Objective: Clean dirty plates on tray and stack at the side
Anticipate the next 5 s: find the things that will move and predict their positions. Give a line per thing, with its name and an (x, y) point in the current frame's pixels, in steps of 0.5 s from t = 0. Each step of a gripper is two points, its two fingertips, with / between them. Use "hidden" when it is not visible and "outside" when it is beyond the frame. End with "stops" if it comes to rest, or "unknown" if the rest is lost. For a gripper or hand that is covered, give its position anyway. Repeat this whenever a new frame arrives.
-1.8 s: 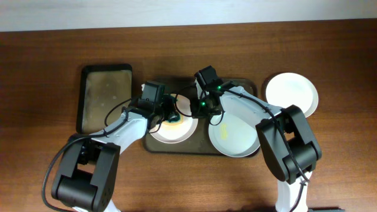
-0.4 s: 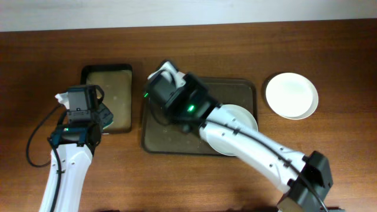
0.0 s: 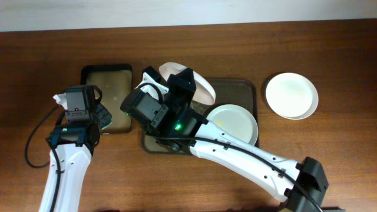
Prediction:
pink plate: (188, 84) (191, 82) (217, 81) (292, 78) (293, 95) stops
pale blue plate: (231, 130) (231, 130) (231, 130) (231, 130) (231, 130) (231, 130) (229, 130) (225, 130) (204, 122) (194, 126) (190, 127)
green and yellow sponge: (101, 118) (103, 120) (104, 120) (104, 120) (104, 120) (104, 120) (107, 117) (110, 112) (143, 108) (175, 113) (193, 123)
robot's left gripper: (92, 114)/(92, 114) (93, 116)/(93, 116) (95, 117)/(95, 117) (96, 116)/(96, 116) (96, 116)/(96, 116) (97, 116)/(97, 116) (97, 116)/(97, 116) (98, 116)/(98, 116) (143, 107)/(143, 107) (181, 112)/(181, 112) (193, 121)/(193, 121)
robot's right gripper: (190, 70)/(190, 70) (196, 69)/(196, 69) (247, 68)/(247, 68) (316, 89)/(317, 90) (304, 95)/(307, 97) (250, 113)/(259, 113) (251, 124)/(257, 123) (245, 123)/(249, 123) (226, 122)/(226, 122) (214, 124)/(214, 124) (214, 124)/(214, 124)

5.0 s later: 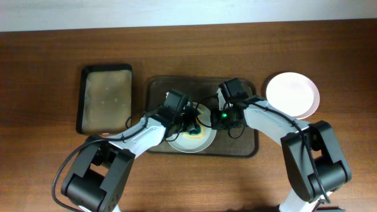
pale blue plate: (190, 127) (186, 127) (186, 127) (187, 128) (186, 127) (187, 125) (191, 123) (206, 97) (206, 81) (205, 96) (227, 98)
green and yellow sponge: (193, 123) (173, 105) (178, 110) (180, 115) (146, 106) (116, 95) (115, 97) stops
robot's left gripper: (193, 121)/(193, 121) (161, 116)/(161, 116) (170, 95)/(170, 95) (180, 113)/(180, 113) (131, 98)/(131, 98) (111, 87)/(111, 87) (97, 99)/(119, 84) (93, 92)/(116, 78) stops
robot's right gripper: (214, 124)/(214, 124) (210, 125)/(211, 125) (211, 125)/(211, 125) (212, 125)/(212, 125) (212, 125)/(212, 125) (208, 114)/(208, 114) (216, 111)/(216, 111) (230, 82)/(231, 81) (211, 69)/(211, 69) (208, 82)/(209, 81) (256, 81)/(256, 81)

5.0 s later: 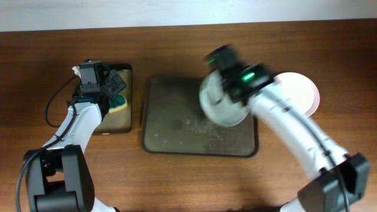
pale blue plate: (224, 98) (269, 97) (297, 96) (293, 95) stops
robot's right gripper: (247, 82)/(247, 82) (321, 100)/(321, 100) (317, 99)/(330, 107) (305, 105)/(321, 116) (288, 131)/(317, 140) (287, 130)/(315, 140) (280, 144)/(318, 139) (256, 134)/(287, 122) (253, 133)/(283, 124) (258, 130)/(288, 125) (259, 130)/(288, 125)

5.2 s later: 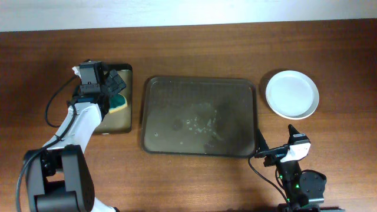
robot's left gripper: (93, 93)/(116, 78) (92, 101)/(115, 86) (78, 114)/(105, 96) (71, 146)/(99, 130) (73, 143)/(100, 129) (81, 136)/(107, 126) (80, 134)/(112, 127) (85, 137)/(118, 133) stops

